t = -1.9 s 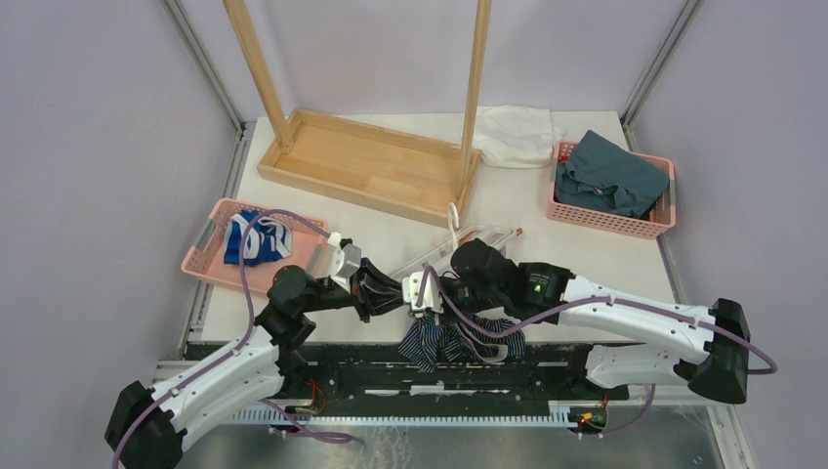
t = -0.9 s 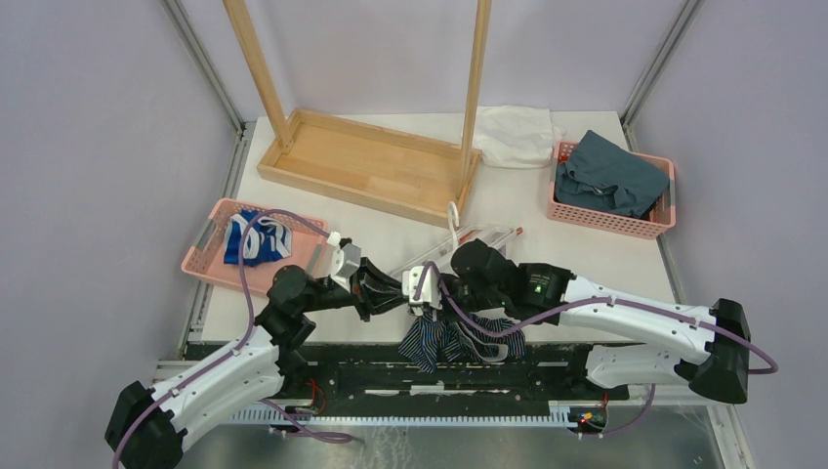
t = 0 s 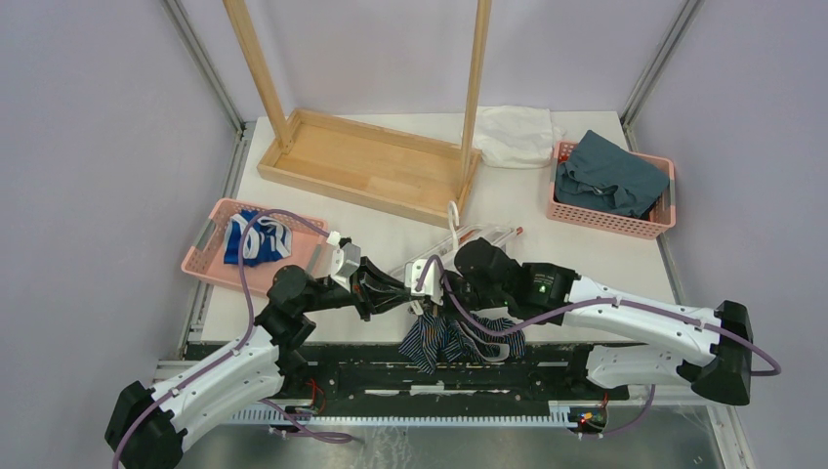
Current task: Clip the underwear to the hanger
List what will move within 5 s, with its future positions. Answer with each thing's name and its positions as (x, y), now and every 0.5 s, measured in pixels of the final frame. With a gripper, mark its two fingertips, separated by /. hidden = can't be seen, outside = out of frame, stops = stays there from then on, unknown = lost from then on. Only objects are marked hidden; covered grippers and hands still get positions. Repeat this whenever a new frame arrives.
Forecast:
robot's left gripper: (418, 292)/(418, 293) (418, 292)/(418, 293) (418, 292)/(418, 293) (418, 284)/(418, 300) (410, 264)/(419, 298) (336, 252)/(360, 257) (344, 247)/(374, 250) (380, 245)/(409, 258) (411, 245)/(435, 271) (414, 255)/(432, 289) (437, 285)/(450, 323)
robot's right gripper: (423, 306)/(423, 306) (423, 306)/(423, 306) (424, 307)/(424, 307) (422, 306)/(422, 306) (417, 297)/(417, 297) (373, 286)/(377, 266) (425, 281)/(438, 256) (488, 279)/(510, 271) (505, 266)/(525, 271) (489, 262)/(506, 266) (518, 254)/(540, 258)

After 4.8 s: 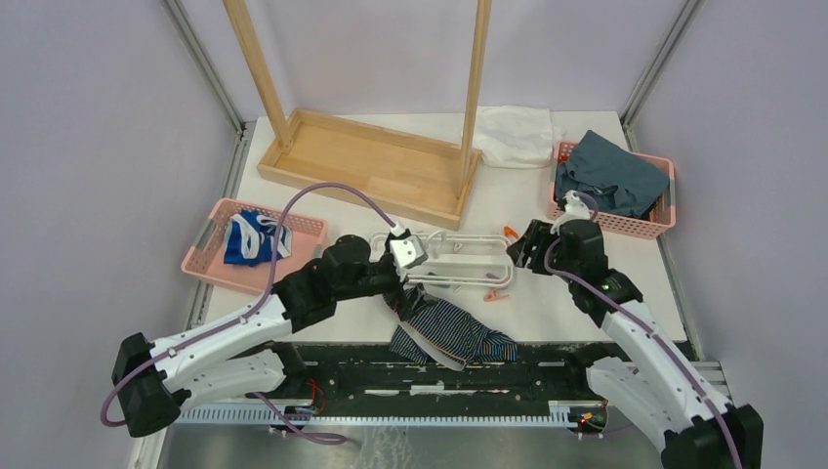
robot's left gripper: (423, 264)/(438, 300) (441, 340)/(447, 378) (457, 342)/(463, 379) (466, 352)/(469, 373) (463, 357)/(464, 368) (470, 328)/(470, 328) (495, 311)/(495, 316) (482, 271)/(485, 293) (475, 276)/(478, 296) (487, 279)/(488, 295) (489, 282)/(489, 293)
robot's right gripper: (508, 249)/(528, 252) (522, 256)/(544, 259) (519, 259)/(541, 261) (517, 261)/(539, 262) (517, 262)/(539, 263) (521, 260)/(543, 261) (533, 262)/(556, 265) (521, 267)/(544, 271) (507, 261)/(526, 268) (499, 261)/(513, 269) (505, 261)/(519, 268)

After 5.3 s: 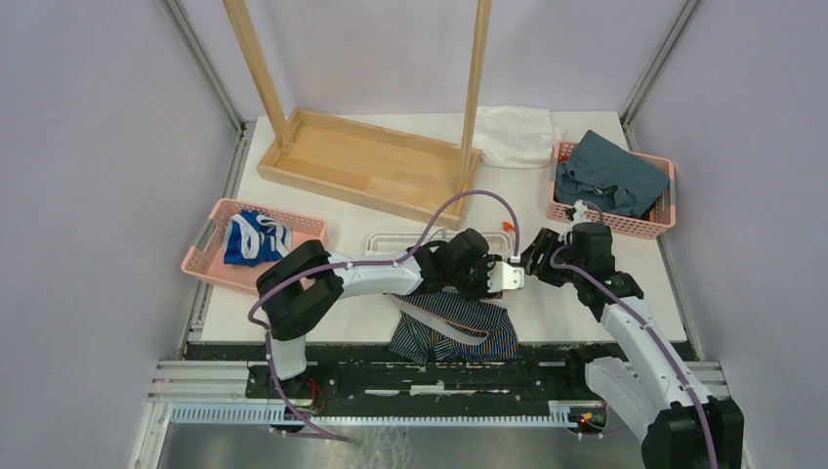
white clip hanger: (439, 258) (439, 258) (440, 259) (436, 259) (425, 251) (412, 256) (399, 256) (392, 257) stops
navy striped underwear: (452, 326) (452, 325) (452, 324) (450, 324) (441, 323) (427, 324) (418, 324) stops
robot's left gripper: (488, 279)/(488, 295) (489, 273)/(489, 287) (479, 278)/(479, 289) (476, 281)/(476, 286) (462, 265)/(462, 271) (439, 274)/(438, 280) (423, 277)/(423, 282) (413, 279)/(413, 285) stops
robot's right gripper: (512, 262)/(528, 268) (516, 265)/(532, 271) (516, 266)/(533, 272) (518, 259)/(536, 263) (517, 241)/(539, 236) (494, 236)/(509, 221) (469, 277)/(473, 245) (467, 303)/(464, 273) (446, 300)/(441, 269) (446, 305)/(438, 278) (445, 304)/(439, 279)

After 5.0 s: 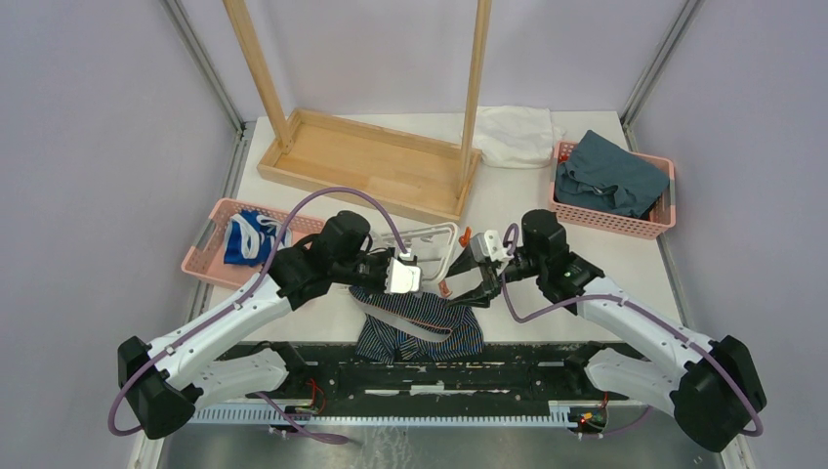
white clip hanger: (389, 259) (389, 258) (389, 257) (390, 255) (392, 251) (394, 242) (395, 233) stops
navy striped underwear: (417, 325) (417, 325) (417, 325) (417, 325) (414, 324) (405, 322) (397, 317) stops
robot's left gripper: (413, 279)/(412, 285) (413, 278)/(412, 285) (413, 277)/(413, 284) (414, 278)/(413, 285) (419, 261)/(418, 280) (407, 256)/(412, 279) (406, 257)/(418, 276) (413, 298)/(413, 321) (419, 315)/(418, 341) (414, 329)/(414, 330) (449, 314)/(449, 314)
robot's right gripper: (445, 303)/(439, 279) (445, 301)/(439, 278) (441, 300)/(436, 280) (437, 288)/(437, 286) (437, 279)/(437, 279) (442, 273)/(442, 273) (448, 261)/(448, 261) (452, 253)/(452, 253) stops

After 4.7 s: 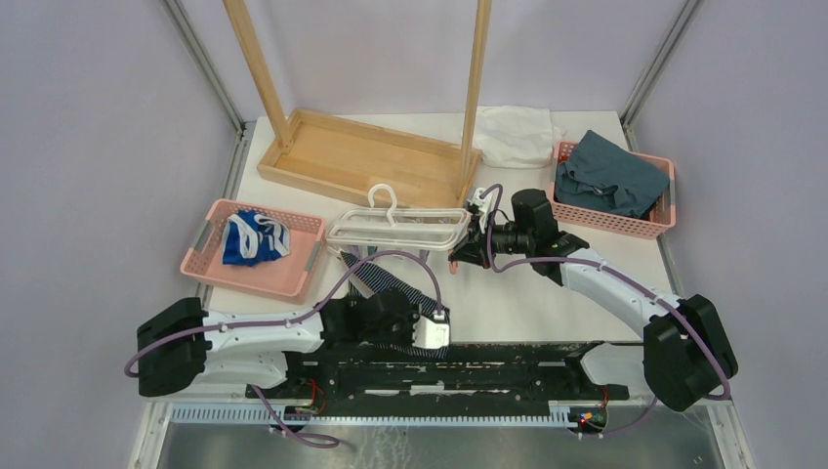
robot's left gripper: (420, 325)/(420, 325) (456, 314)/(456, 315) (454, 299)/(451, 315) (421, 299)/(420, 321) (414, 297)/(414, 318) (410, 296)/(409, 316) (413, 291)/(412, 305) (415, 284)/(416, 298) (423, 294)/(421, 313) (425, 302)/(425, 303) (434, 300)/(434, 300)

